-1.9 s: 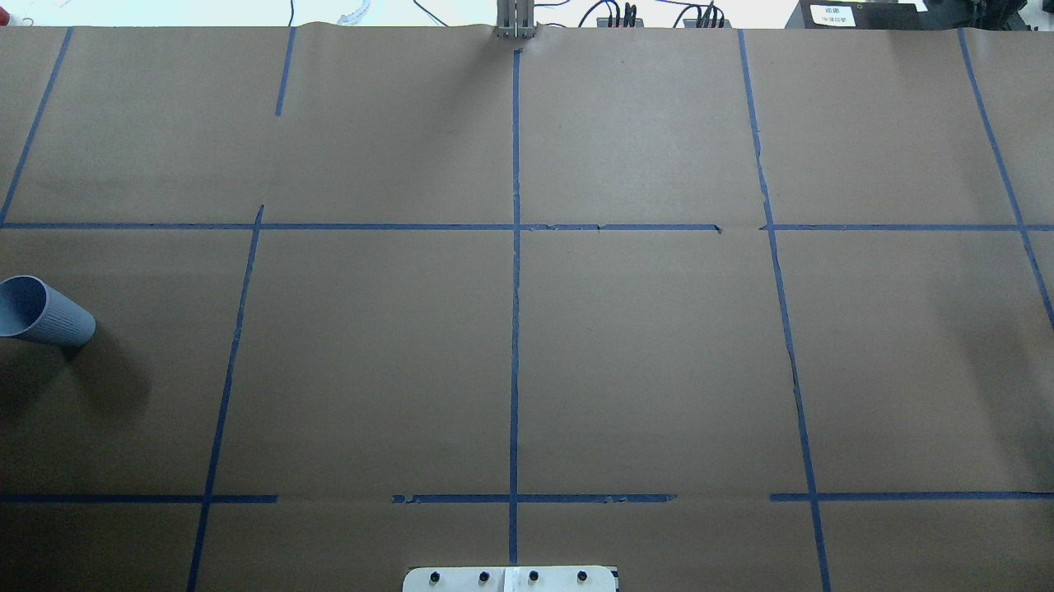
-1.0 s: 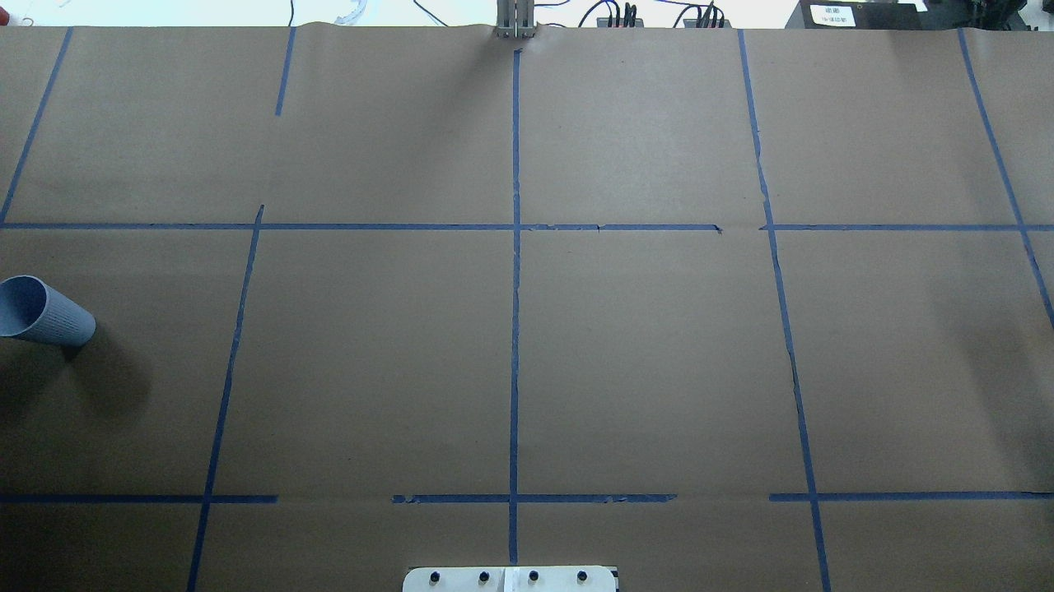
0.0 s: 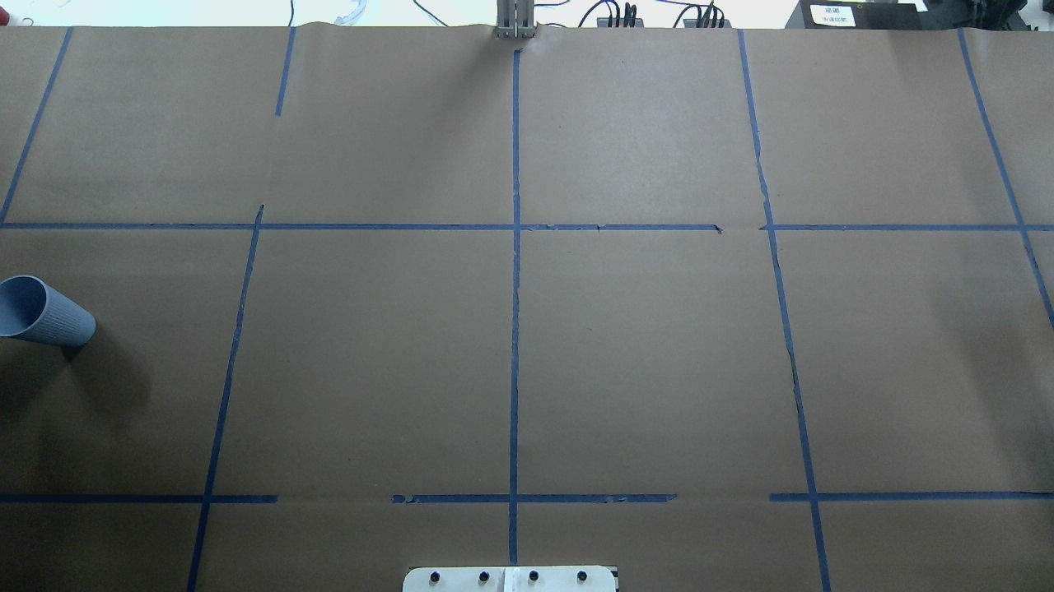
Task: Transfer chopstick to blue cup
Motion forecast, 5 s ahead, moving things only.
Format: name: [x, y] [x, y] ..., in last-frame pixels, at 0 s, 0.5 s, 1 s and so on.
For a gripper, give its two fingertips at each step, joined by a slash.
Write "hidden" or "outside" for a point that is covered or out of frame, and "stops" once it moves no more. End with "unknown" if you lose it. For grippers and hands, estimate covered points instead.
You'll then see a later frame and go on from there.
blue cup: [44, 312] [44, 312] [47, 311] [84, 286] [249, 278] [387, 287] [453, 303] [516, 319] stops
robot's left gripper: outside outside/[1, 316] outside/[30, 319] [40, 310]/[42, 310] [209, 265]/[212, 265] [428, 314]/[431, 314] [480, 317]/[483, 316] [488, 329]/[492, 329] [480, 315]/[515, 308] [434, 292]/[500, 278] [423, 293]/[489, 277]

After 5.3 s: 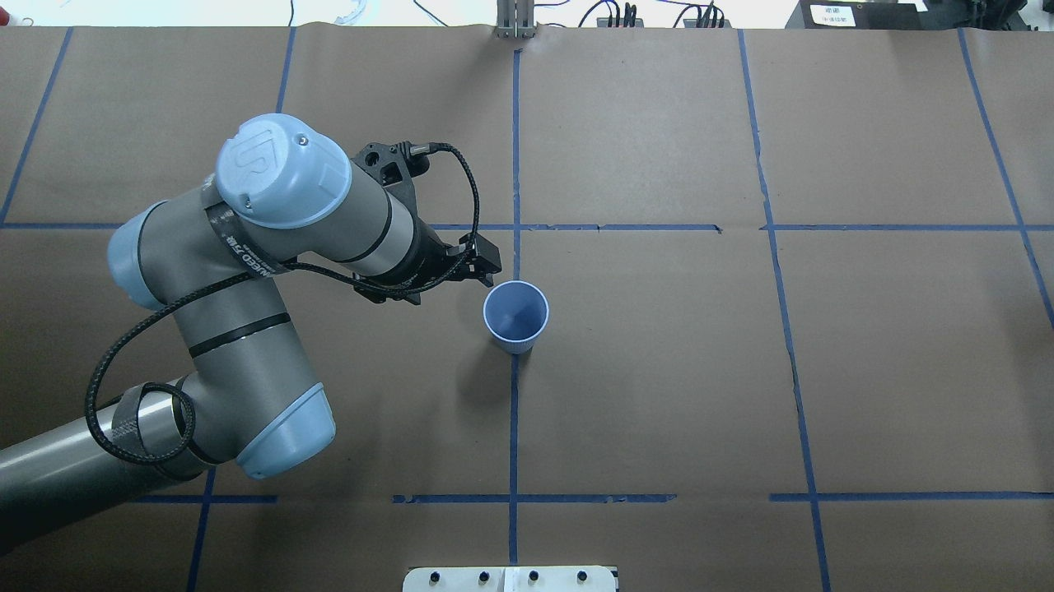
pink chopstick: hidden hidden hidden hidden hidden hidden hidden hidden [940, 250] [783, 270] [627, 290]
robot's left gripper: [421, 295]/[486, 279] [419, 296]/[485, 280] [421, 296]/[486, 279] [406, 283]/[473, 265] [339, 249]/[406, 227] [331, 245]/[398, 223] [303, 247]/[369, 225] [279, 249]/[345, 228] [253, 252]/[319, 233] [237, 250]/[303, 233] [233, 252]/[300, 236]
robot's right gripper: outside outside outside outside outside outside outside outside [1007, 247]/[1011, 252] [730, 263]/[736, 267] [615, 290]/[622, 294]

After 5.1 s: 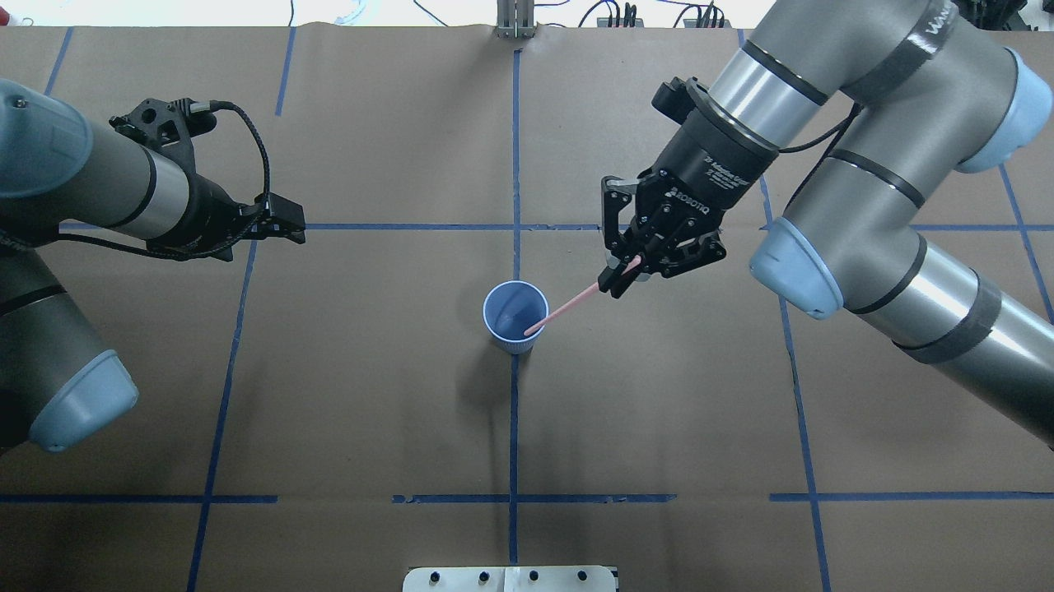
pink chopstick: [583, 296] [569, 295] [554, 295] stops
robot's left gripper: [234, 253]/[300, 236] [234, 254]/[300, 237] [235, 254]/[301, 237] [235, 254]/[301, 237] [209, 264]/[276, 254] [115, 259]/[183, 269] [5, 233]/[73, 253] outside outside outside outside
robot's right gripper: [602, 287]/[609, 290] [583, 267]/[590, 270] [564, 272]/[573, 276] [532, 251]/[590, 275] [645, 206]/[702, 237] [867, 184]/[910, 204] [1010, 171]/outside outside outside outside outside

